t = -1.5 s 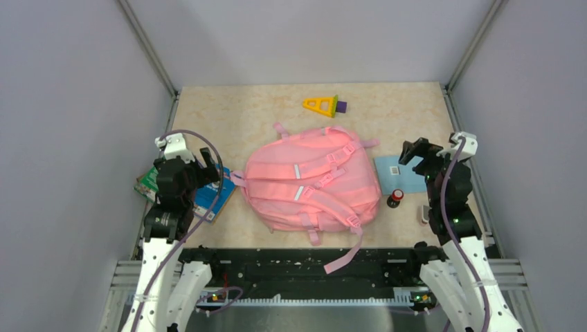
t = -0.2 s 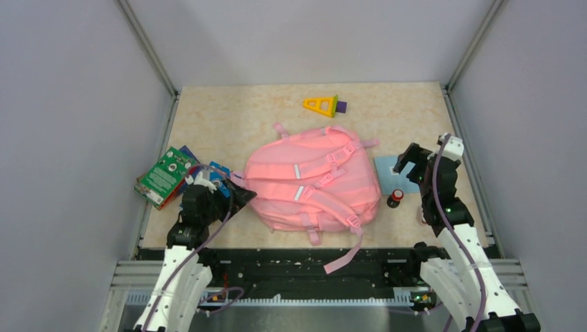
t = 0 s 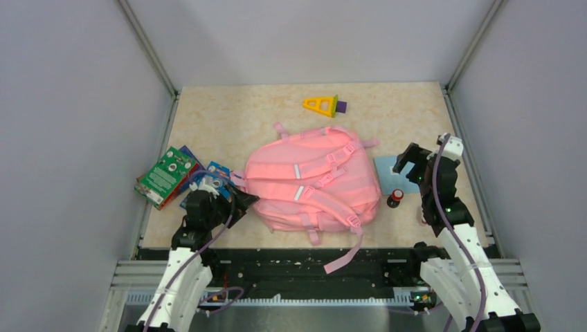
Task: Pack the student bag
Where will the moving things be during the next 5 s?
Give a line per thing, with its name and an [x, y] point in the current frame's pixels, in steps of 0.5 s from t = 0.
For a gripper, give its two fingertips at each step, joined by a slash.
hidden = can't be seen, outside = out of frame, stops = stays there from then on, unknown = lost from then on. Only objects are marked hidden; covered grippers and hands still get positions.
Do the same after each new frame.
pink backpack: [311, 180] [308, 177] [305, 175] [300, 173] [296, 171] [295, 171] [292, 171] [285, 166] [292, 146] [293, 152] [291, 169]
robot's left gripper: [245, 212]/[257, 198] [254, 214]/[263, 200] [260, 196]/[260, 196] [257, 189]/[257, 189] [253, 187]/[253, 186] [252, 187]/[252, 187] [251, 185]/[251, 185] [247, 180]/[247, 180] [213, 157]/[235, 166] [215, 152]/[240, 156] [215, 157]/[240, 164]
robot's right gripper: [400, 156]/[427, 165] [395, 155]/[422, 164] [384, 158]/[411, 164] [339, 180]/[359, 164] [293, 230]/[306, 199] [287, 228]/[298, 202] [284, 221]/[294, 199] [287, 194]/[290, 191] [307, 174]/[309, 172] [322, 163]/[325, 161] [318, 178]/[320, 177]

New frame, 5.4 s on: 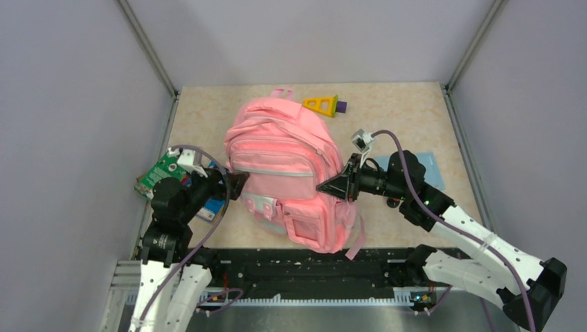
pink backpack: [289, 174] [289, 172] [279, 166] [277, 174] [273, 195] [274, 196] [275, 194] [283, 184] [288, 178] stops
robot's left gripper: [228, 170]/[247, 172] [244, 170]/[246, 170] [245, 171]/[245, 171] [244, 173]/[244, 173] [241, 181]/[241, 181] [240, 184]/[240, 184] [240, 184]/[240, 184] [259, 183]/[259, 183] [257, 194]/[273, 191] [251, 213]/[267, 208] [253, 218]/[269, 213]
robot's right gripper: [317, 186]/[318, 184] [318, 184]/[320, 182] [319, 169]/[339, 161] [334, 161]/[357, 154] [318, 202]/[338, 194] [320, 208]/[336, 202] [329, 193]/[330, 193] [337, 156]/[338, 156] [326, 140]/[344, 134] [340, 180]/[360, 180] [332, 192]/[344, 194]

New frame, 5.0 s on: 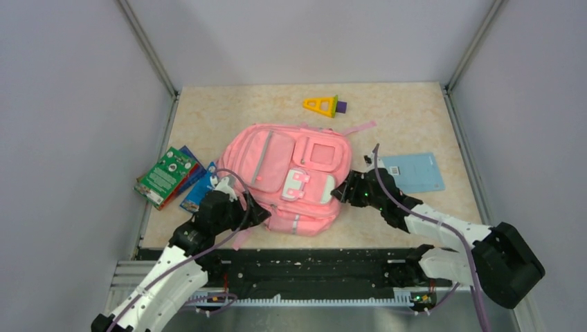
pink backpack: [287, 178] [285, 172] [285, 170] [285, 170] [285, 170] [285, 169] [292, 167] [297, 166] stops
robot's left gripper: [253, 219]/[269, 214] [259, 224]/[275, 221] [269, 227]/[281, 226] [271, 221]/[278, 219] [275, 222]/[280, 221] [276, 222]/[280, 221] [270, 212]/[270, 212] [260, 203]/[260, 203] [266, 196]/[266, 196] [261, 192]/[261, 192] [258, 191]/[258, 191]
robot's right gripper: [332, 192]/[342, 194] [341, 179]/[342, 179] [342, 175]/[343, 175] [342, 175]/[343, 175] [342, 175]/[343, 175] [342, 174]/[343, 174] [349, 173]/[350, 173] [358, 170]/[359, 170] [335, 166]/[356, 158] [282, 208]/[295, 185] [277, 201]/[282, 192]

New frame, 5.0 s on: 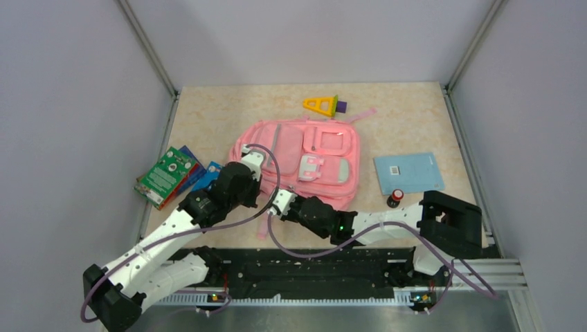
pink backpack: [297, 165] [299, 165] [307, 169] [306, 172] [310, 173] [310, 173] [311, 171] [311, 172] [308, 179] [298, 194] [295, 199]
robot's left gripper: [258, 191]/[258, 191] [257, 188]/[257, 188] [237, 179]/[237, 179] [245, 181]/[245, 181] [251, 185]/[251, 185] [251, 184]/[251, 184] [251, 185]/[251, 185] [250, 183]/[250, 183] [238, 178]/[238, 178] [231, 174]/[231, 174] [236, 174]/[236, 174]
robot's right gripper: [278, 199]/[281, 193] [285, 196]/[285, 196] [304, 204]/[305, 204] [290, 208]/[304, 188] [262, 202]/[276, 181] [268, 191]/[280, 177] [266, 195]/[279, 177] [272, 189]/[273, 188] [281, 202]/[281, 201] [289, 214]/[289, 213] [291, 219]/[293, 212]

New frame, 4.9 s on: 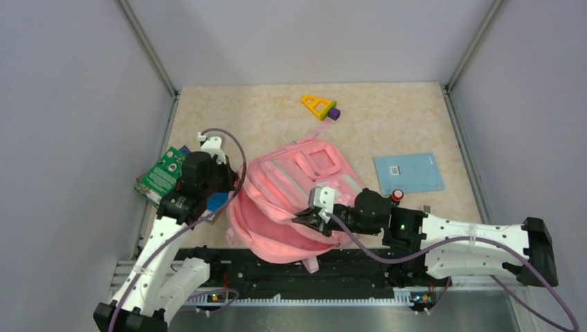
pink backpack: [295, 200] [294, 195] [297, 195] [300, 196] [300, 196] [306, 197] [305, 201] [302, 201] [307, 201] [315, 188] [321, 178]
light blue notebook: [409, 173] [409, 173] [409, 173] [409, 173] [409, 173] [409, 173] [409, 173] [409, 173] [412, 173] [419, 172] [424, 171]
robot's left gripper: [235, 175]/[235, 175] [240, 172]/[240, 172] [241, 174]/[241, 174] [241, 174]/[241, 174] [241, 174]/[241, 174] [245, 168]/[245, 168] [256, 163]/[256, 163] [266, 154]/[266, 154] [232, 142]/[256, 143] [191, 161]/[219, 158] [164, 189]/[191, 189]
robot's right gripper: [292, 218]/[292, 216] [277, 218]/[289, 194] [246, 225]/[261, 198] [241, 200]/[258, 182] [248, 187]/[248, 187] [263, 189]/[263, 188] [268, 199]/[268, 198] [270, 196]/[271, 195] [291, 155]/[292, 154] [306, 128]/[306, 128] [302, 130]/[303, 130]

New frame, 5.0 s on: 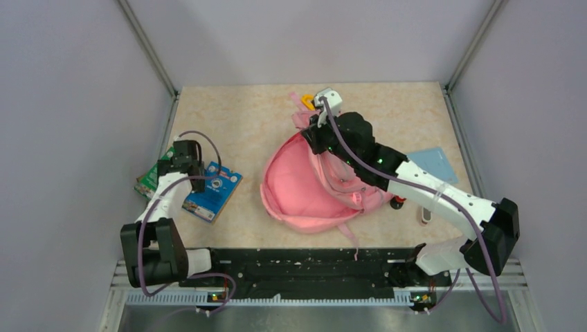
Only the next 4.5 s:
green and red book: [166, 177] [166, 177] [163, 175] [159, 169] [155, 164] [151, 158] [149, 146] [187, 152] [237, 165] [288, 177]
robot's left gripper: [163, 192]/[190, 191] [153, 201]/[179, 202] [153, 199]/[173, 200] [149, 196]/[162, 196] [140, 188]/[152, 187] [150, 186]/[153, 186] [150, 182]/[155, 181] [211, 152]/[216, 151] [268, 184]/[271, 185] [279, 211]/[281, 211]

